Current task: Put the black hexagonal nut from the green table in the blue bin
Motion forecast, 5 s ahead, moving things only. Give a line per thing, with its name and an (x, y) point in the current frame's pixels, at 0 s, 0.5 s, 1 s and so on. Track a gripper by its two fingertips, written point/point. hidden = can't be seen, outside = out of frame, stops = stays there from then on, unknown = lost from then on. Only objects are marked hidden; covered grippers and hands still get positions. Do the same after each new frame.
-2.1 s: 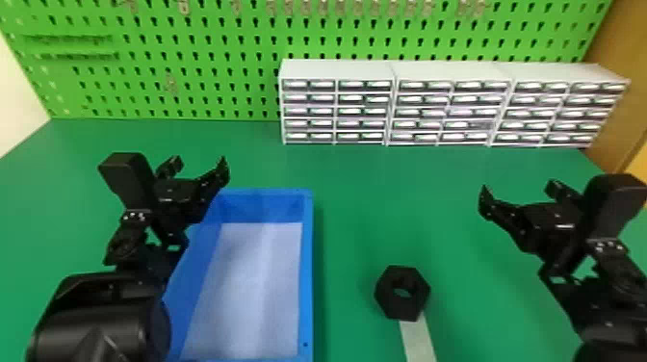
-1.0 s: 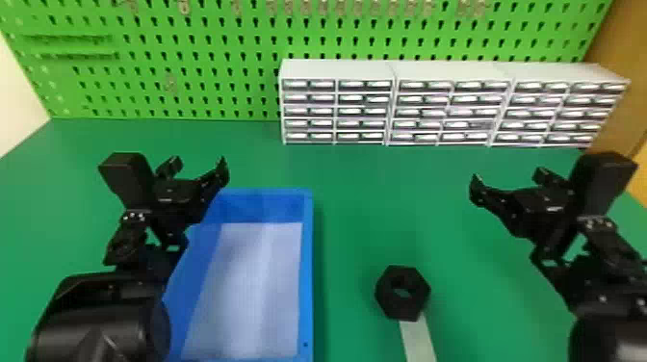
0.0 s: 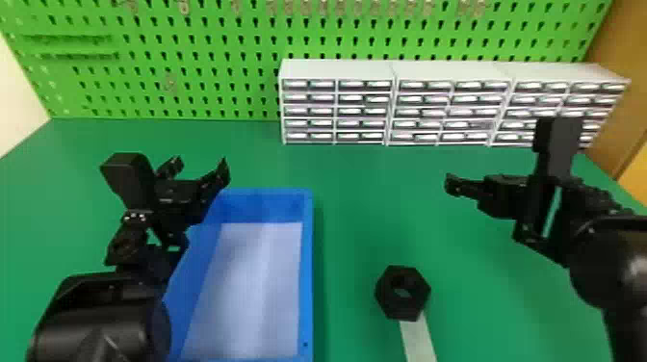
black hexagonal nut: (402, 293) (402, 293) (402, 293) (402, 293) (402, 293) (402, 293) (402, 293) (402, 293) (408, 292) (413, 292) (415, 289)
robot's right gripper: (447, 179)/(495, 179) (437, 189)/(483, 192) (422, 209)/(465, 211) (411, 215)/(454, 215) (405, 241)/(447, 239) (399, 259)/(441, 257) (400, 276)/(442, 274) (406, 285)/(448, 284) (409, 295)/(451, 294) (416, 297)/(437, 297) (418, 294)/(428, 295)

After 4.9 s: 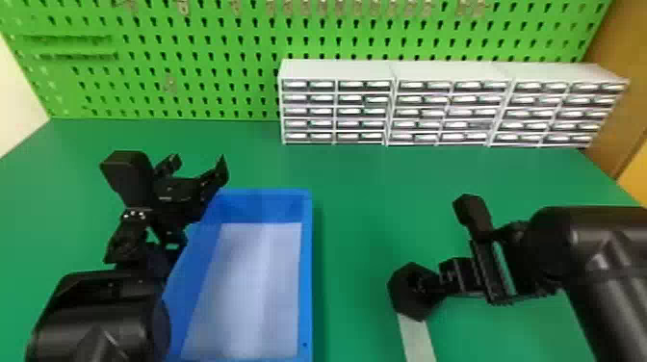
black hexagonal nut: (416, 291) (415, 279) (418, 252) (426, 217) (425, 189) (402, 169) (363, 163) (324, 180) (286, 202) (263, 216) (265, 218)
robot's right gripper: (419, 296)/(429, 296) (415, 283)/(425, 284) (417, 254)/(426, 255) (426, 216)/(435, 218) (429, 184)/(439, 185) (402, 165)/(412, 164) (361, 159)/(370, 157) (320, 165)/(328, 164) (280, 197)/(288, 195) (255, 219)/(263, 216) (251, 223)/(264, 218)

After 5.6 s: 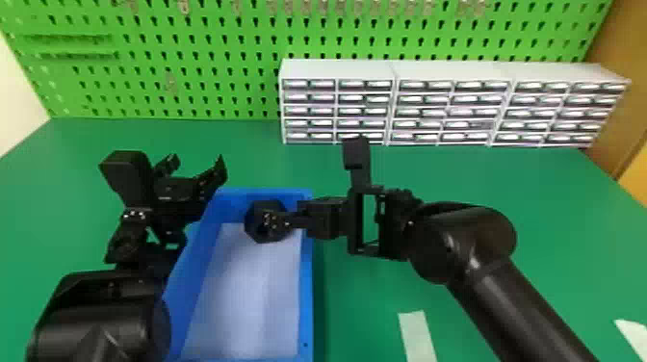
robot's right gripper: (261, 217)/(293, 206) (310, 176)/(342, 169) (368, 158)/(404, 153) (438, 149)/(482, 149) (479, 157)/(530, 158) (493, 180)/(550, 178) (501, 201)/(563, 196) (491, 207)/(553, 200) (487, 205)/(548, 197) (484, 203)/(545, 195) (482, 203)/(542, 196)

